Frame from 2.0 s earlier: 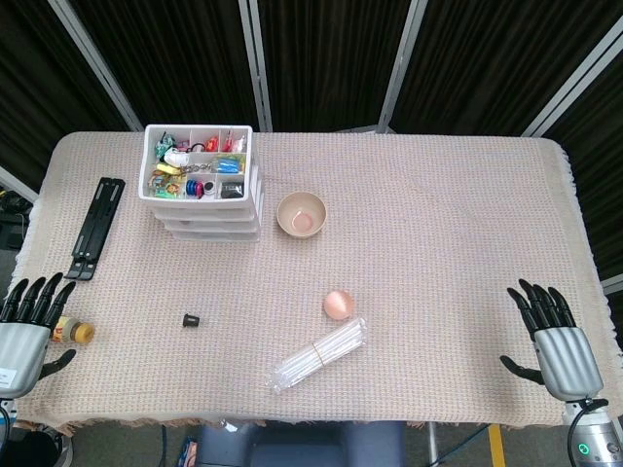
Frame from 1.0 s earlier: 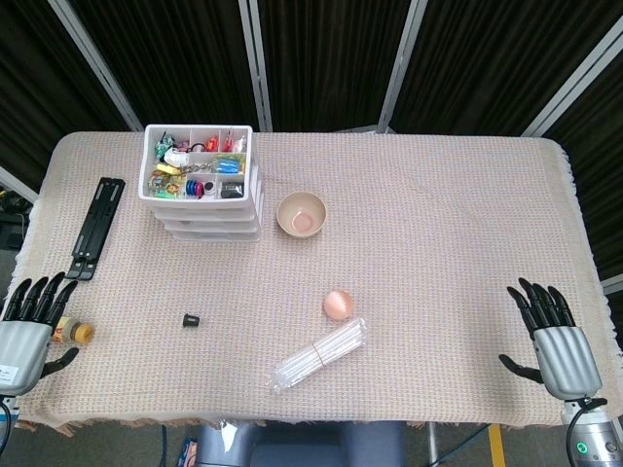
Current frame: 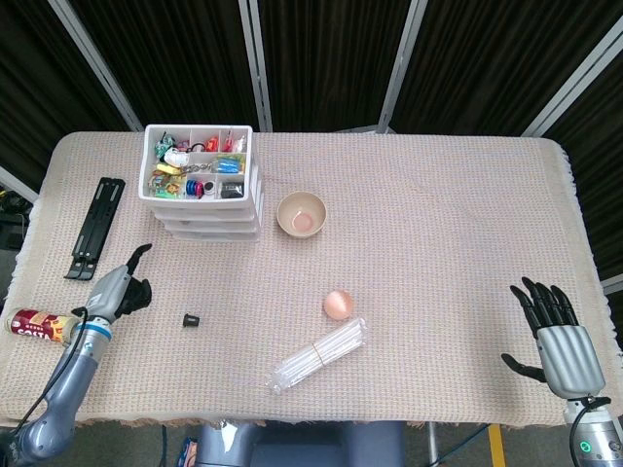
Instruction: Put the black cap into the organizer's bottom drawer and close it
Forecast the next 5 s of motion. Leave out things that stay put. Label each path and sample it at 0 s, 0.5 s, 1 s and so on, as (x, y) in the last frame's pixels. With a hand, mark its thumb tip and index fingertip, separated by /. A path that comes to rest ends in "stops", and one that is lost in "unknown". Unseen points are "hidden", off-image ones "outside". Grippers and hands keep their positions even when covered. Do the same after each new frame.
clear plastic drawer: (210, 216) (210, 216) (210, 216) (210, 216) (210, 216) (210, 218) (209, 221) (209, 222) (209, 222) (209, 224) (209, 229)
left robot hand: (146, 281)/(151, 245) (187, 266)/(191, 235) (203, 262)/(207, 233) (212, 257)/(216, 229) (217, 253)/(223, 229) (217, 252)/(226, 232) (211, 264)/(222, 243) (192, 262)/(208, 246) (172, 249)/(186, 227) (169, 245)/(180, 228) (169, 248)/(181, 238)

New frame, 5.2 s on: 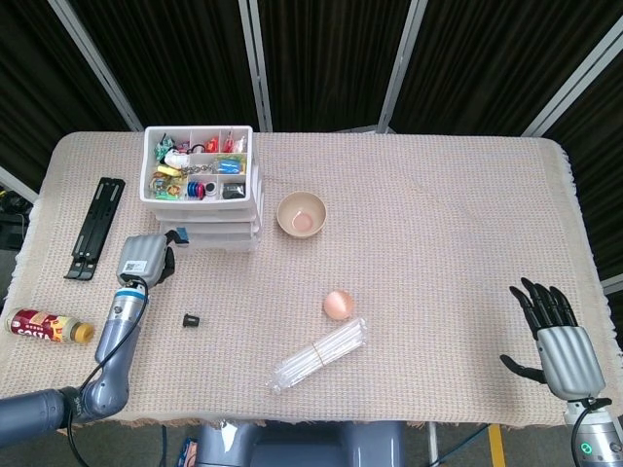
black cap: (191, 320) (191, 320) (191, 320) (191, 320) (191, 320) (191, 320) (193, 319) (202, 310) (209, 274) (210, 244) (213, 247)
clear plastic drawer: (208, 231) (207, 246) stops
left robot hand: (169, 249)/(182, 242) (162, 266)/(176, 262) (165, 277)/(174, 252) (166, 333)/(180, 287) (170, 337)/(179, 310) (179, 333)/(188, 309) (189, 327)/(197, 309) (199, 320)/(207, 303) (205, 284)/(213, 266) (204, 255)/(214, 230) (199, 265)/(214, 234)

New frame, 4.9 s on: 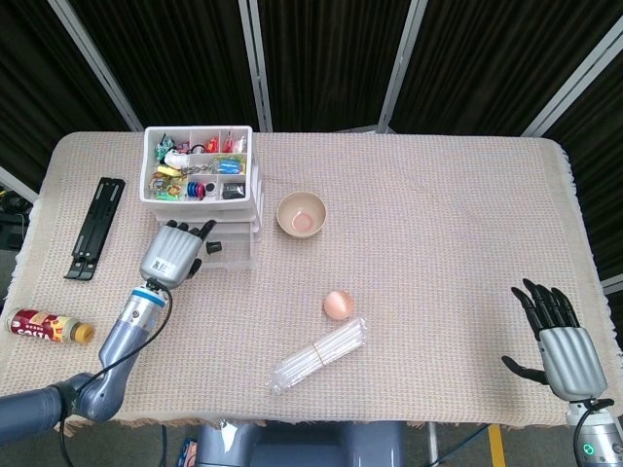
black cap: (213, 247) (213, 246) (214, 250) (213, 249) (206, 238) (206, 240) (206, 241) (205, 236) (206, 224) hidden hidden
clear plastic drawer: (207, 246) (207, 246) (207, 246) (206, 245) (200, 237) (200, 237) (199, 237) (198, 234) (200, 226) (203, 216) (205, 210)
left robot hand: (200, 261)/(214, 222) (197, 275)/(212, 269) (191, 301)/(207, 293) (191, 294)/(204, 284) (194, 281)/(208, 269) (181, 282)/(195, 271) (177, 284)/(192, 275) (174, 279)/(189, 268) (178, 267)/(192, 255) (183, 252)/(196, 239) (179, 239)/(190, 224)

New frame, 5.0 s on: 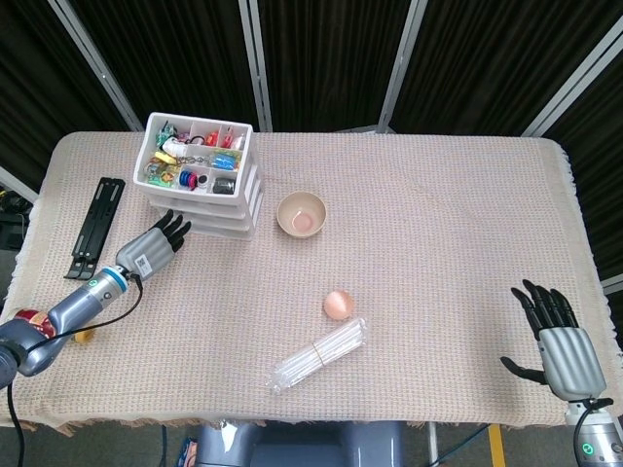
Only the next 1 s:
left robot hand: (179, 238)/(190, 223) (165, 265)/(177, 255) (92, 336)/(94, 268)

